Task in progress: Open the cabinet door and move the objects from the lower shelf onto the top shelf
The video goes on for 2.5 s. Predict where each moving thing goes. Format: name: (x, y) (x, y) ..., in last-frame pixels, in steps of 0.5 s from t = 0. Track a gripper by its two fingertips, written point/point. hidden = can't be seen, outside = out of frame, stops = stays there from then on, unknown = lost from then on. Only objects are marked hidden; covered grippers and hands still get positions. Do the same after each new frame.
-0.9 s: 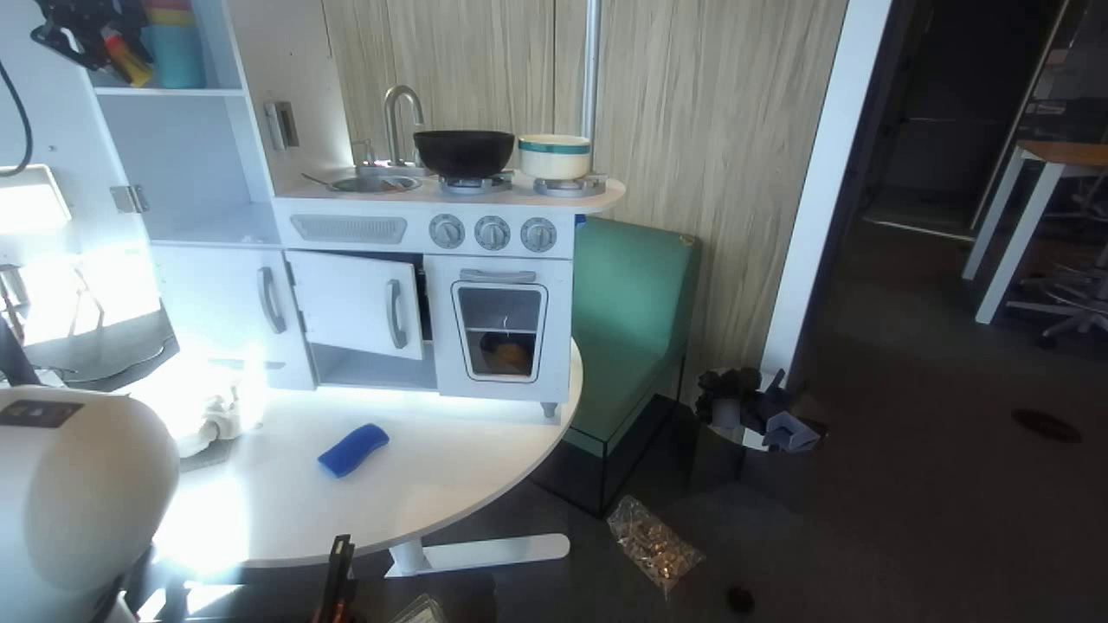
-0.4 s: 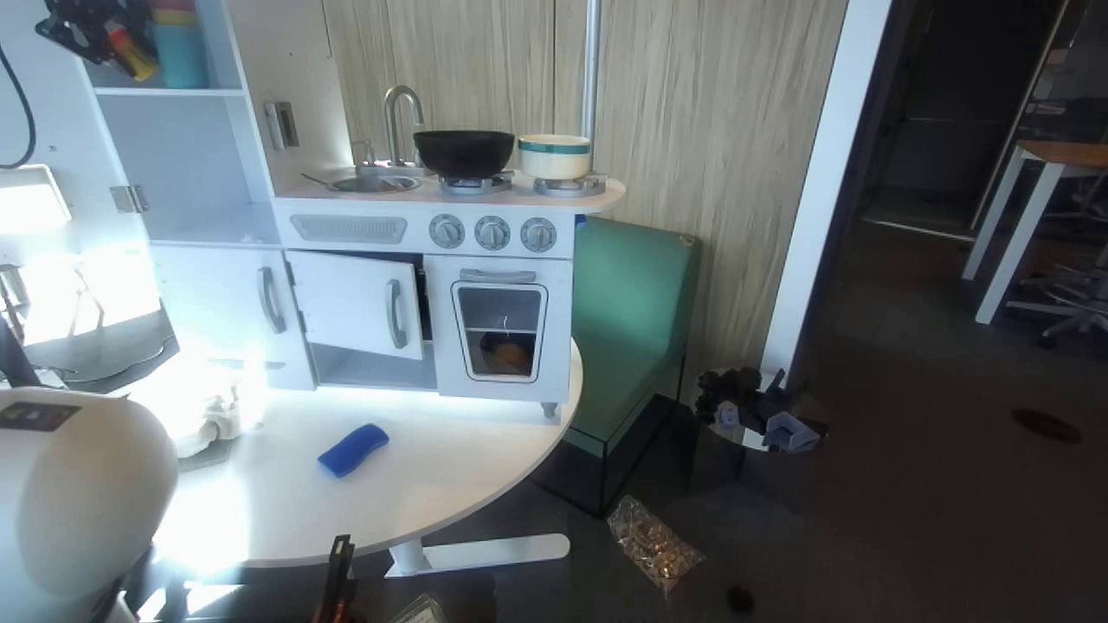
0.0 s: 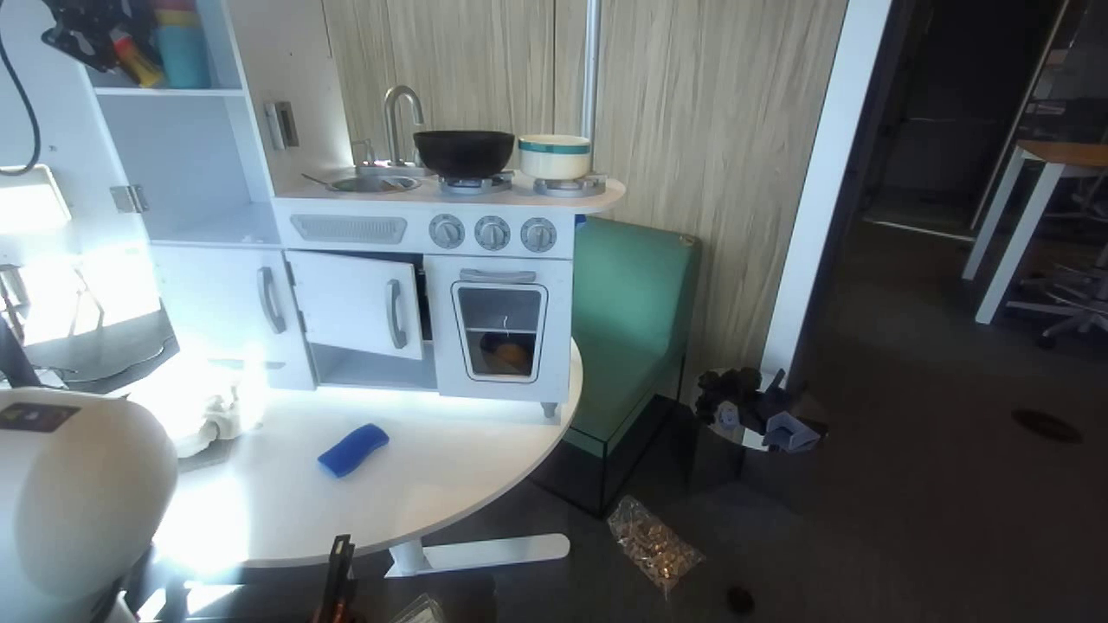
yellow-orange toy food: (137, 62) (138, 63) (126, 21) (142, 38) (157, 55) (171, 71)
stack of colorful cups: (180, 42) (182, 42) (185, 42) (193, 42) (201, 42) (208, 42)
gripper: (135, 83)/(153, 65) (134, 86)/(152, 67) (126, 41)/(139, 20) (158, 56)/(169, 37) (157, 59)/(172, 24) (161, 58)/(173, 15)

